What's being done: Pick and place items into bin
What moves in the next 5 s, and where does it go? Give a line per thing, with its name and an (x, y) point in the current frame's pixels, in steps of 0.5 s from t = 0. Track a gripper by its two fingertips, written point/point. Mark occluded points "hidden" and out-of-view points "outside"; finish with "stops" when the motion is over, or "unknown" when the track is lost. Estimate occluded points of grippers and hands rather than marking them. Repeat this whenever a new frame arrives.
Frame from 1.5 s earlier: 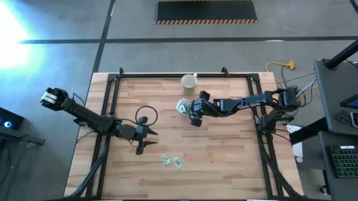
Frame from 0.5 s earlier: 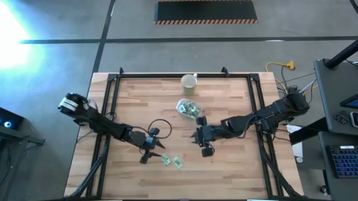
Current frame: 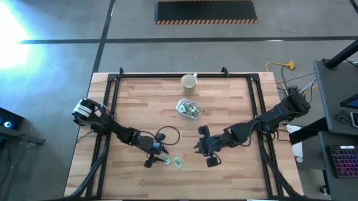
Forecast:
small green packet: (166, 160) (166, 158) (166, 157) (166, 156) (168, 152) (170, 148) (171, 146) stops
robot's left gripper: (169, 155)/(166, 162) (167, 156)/(164, 162) (167, 155)/(165, 160) (168, 152)/(167, 155) (173, 144)/(173, 144) (171, 145)/(170, 149) (170, 141)/(168, 149) (169, 144)/(168, 146) (169, 144)/(169, 145) (171, 141)/(170, 147) (174, 142)/(173, 149)

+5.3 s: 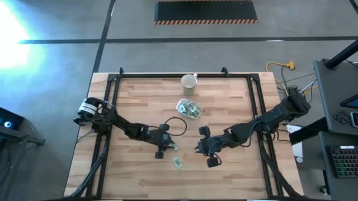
small green packet: (173, 146) (173, 138) (183, 114) (186, 110) (188, 107) stops
robot's left gripper: (174, 144)/(173, 147) (176, 139)/(176, 140) (186, 114)/(186, 114) (185, 102)/(185, 103) (189, 108)/(189, 108) (189, 108)/(189, 108) (189, 105)/(190, 110) (186, 105)/(187, 112) (171, 125)/(170, 132) (162, 134)/(160, 141) (161, 134)/(159, 141)
robot's right gripper: (196, 151)/(195, 149) (196, 151)/(195, 149) (196, 151)/(195, 149) (196, 151)/(195, 149) (196, 151)/(195, 149) (196, 151)/(195, 149) (196, 151)/(195, 149) (196, 151)/(195, 149) (190, 154)/(189, 152) (182, 160)/(181, 157) (179, 165)/(177, 159)

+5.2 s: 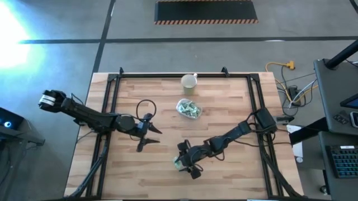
small green packet: (177, 162) (177, 162) (178, 162) (180, 148) (182, 134) (185, 114) (184, 107) stops
robot's left gripper: (162, 133)/(160, 141) (162, 134)/(160, 141) (162, 134)/(160, 141) (162, 134)/(160, 141) (162, 134)/(160, 141) (162, 134)/(160, 141) (162, 134)/(160, 141) (162, 134)/(160, 141) (162, 134)/(160, 141) (164, 132)/(162, 139) (168, 109)/(168, 117)
robot's right gripper: (179, 170)/(175, 162) (179, 170)/(176, 162) (179, 166)/(177, 162) (178, 164)/(178, 164) (178, 152)/(178, 152) (182, 118)/(182, 118) (183, 106)/(183, 106) (183, 107)/(183, 107) (184, 110)/(185, 106) (184, 112)/(185, 107) (194, 116)/(194, 110)

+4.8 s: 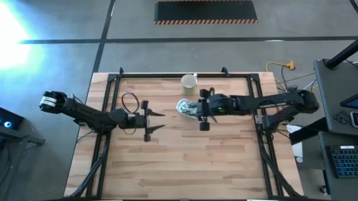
robot's left gripper: (165, 116)/(165, 124) (172, 99)/(172, 107) (150, 96)/(151, 104) (141, 101)/(143, 109) (140, 108)/(140, 116) (139, 110)/(139, 118) (137, 110)/(136, 118) (139, 114)/(137, 122) (138, 117)/(137, 125) (140, 118)/(138, 126) (141, 119)/(140, 127)
robot's right gripper: (188, 114)/(188, 109) (205, 116)/(205, 111) (219, 114)/(220, 109) (221, 116)/(221, 112) (222, 117)/(222, 112) (226, 118)/(226, 113) (233, 118)/(233, 113) (235, 125)/(235, 120) (238, 127)/(237, 122) (232, 129)/(230, 124) (228, 125)/(227, 120)

